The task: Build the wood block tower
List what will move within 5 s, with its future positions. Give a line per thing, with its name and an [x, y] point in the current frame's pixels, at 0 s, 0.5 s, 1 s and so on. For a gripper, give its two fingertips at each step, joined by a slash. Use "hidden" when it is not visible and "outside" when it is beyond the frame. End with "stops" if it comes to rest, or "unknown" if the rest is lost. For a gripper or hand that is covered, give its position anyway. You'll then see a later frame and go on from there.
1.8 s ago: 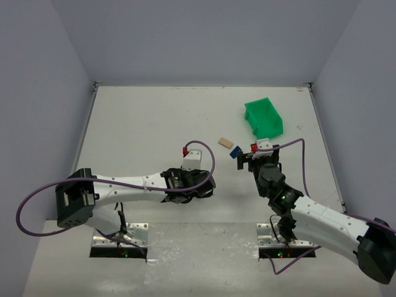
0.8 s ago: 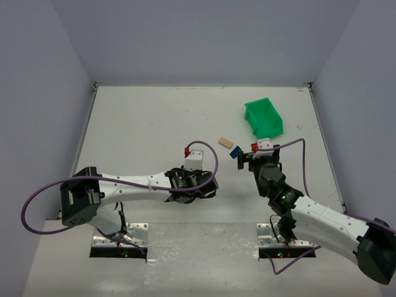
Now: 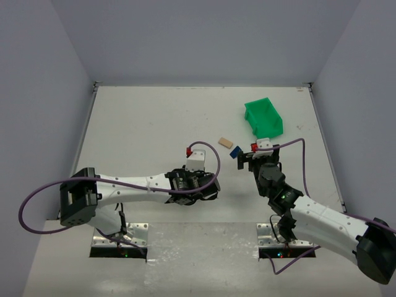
tan rectangular wood block: [226, 143] [226, 143] [226, 143] [226, 144] [226, 146] [211, 148] [203, 166] [201, 185] [198, 185] stops
robot's left gripper: [193, 183]/[197, 184] [193, 174]/[199, 174] [172, 134]/[195, 130] [156, 130]/[176, 126] [155, 129]/[174, 127] [155, 130]/[175, 128] [154, 131]/[173, 130] stops
robot's right gripper: [240, 150]/[263, 147] [238, 151]/[260, 147] [229, 144]/[249, 136] [219, 143]/[234, 134] [220, 149]/[229, 141] [221, 147]/[225, 144] [200, 170]/[202, 165] [200, 187]/[201, 181] [198, 187]/[199, 182] stops

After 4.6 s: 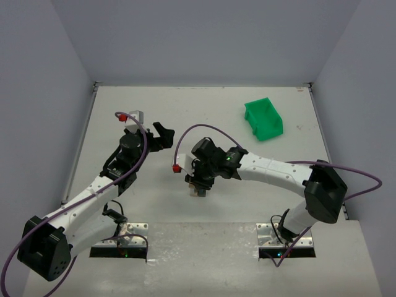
blue roof-shaped block: hidden hidden hidden hidden hidden hidden hidden [236, 152] [236, 152] [242, 153] [253, 154]
robot's right gripper: [196, 188]/[197, 183] [195, 187]/[196, 182] [195, 187]/[196, 181] [195, 187]/[197, 181] [195, 188]/[197, 179] [194, 192]/[198, 171] [202, 164]/[217, 148] [232, 149]/[250, 150] [231, 151]/[240, 151] [235, 150]/[238, 151] [259, 150]/[262, 150]

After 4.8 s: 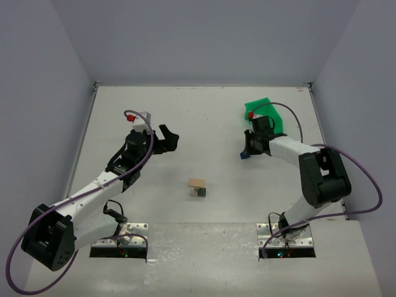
blue roof-shaped block: [246, 154] [260, 154] [268, 155] hidden [263, 157] stops
robot's left gripper: [158, 136]/[177, 136] [158, 136]/[177, 136] [158, 136]/[177, 135] [157, 136]/[177, 135] [157, 136]/[176, 135] [156, 136]/[175, 135] [146, 139]/[167, 134] [146, 136]/[167, 131] stops
robot's right gripper: [245, 151]/[247, 152] [269, 151]/[271, 151] [265, 153]/[267, 153] [256, 155]/[261, 153] [237, 153]/[257, 148] [231, 129]/[243, 111] [243, 151]/[247, 131] [255, 156]/[263, 141] [260, 160]/[266, 148] [262, 157]/[265, 152] [260, 157]/[262, 153]

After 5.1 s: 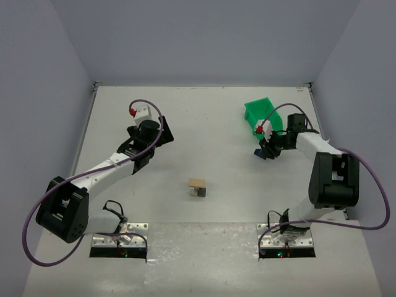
blue roof-shaped block: [260, 153] [215, 119] hidden hidden hidden hidden hidden hidden hidden hidden hidden
robot's left gripper: [147, 136]/[168, 131] [142, 130]/[163, 123] [138, 135]/[159, 128] [141, 135]/[161, 129] stops
robot's right gripper: [258, 154]/[260, 150] [217, 107]/[220, 102] [192, 158]/[194, 153] [196, 175]/[198, 170] [194, 180]/[196, 175] [192, 181]/[194, 175] [193, 183]/[195, 177] stops

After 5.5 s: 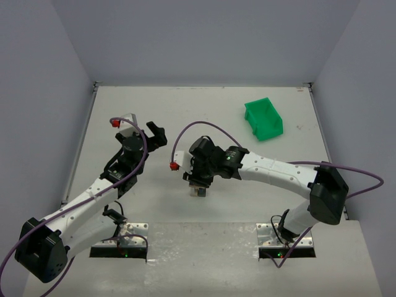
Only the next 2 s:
robot's right gripper: [195, 184]/[197, 179] [195, 185]/[197, 178] [194, 192]/[199, 171] [202, 157]/[217, 140] [254, 160]/[274, 164]

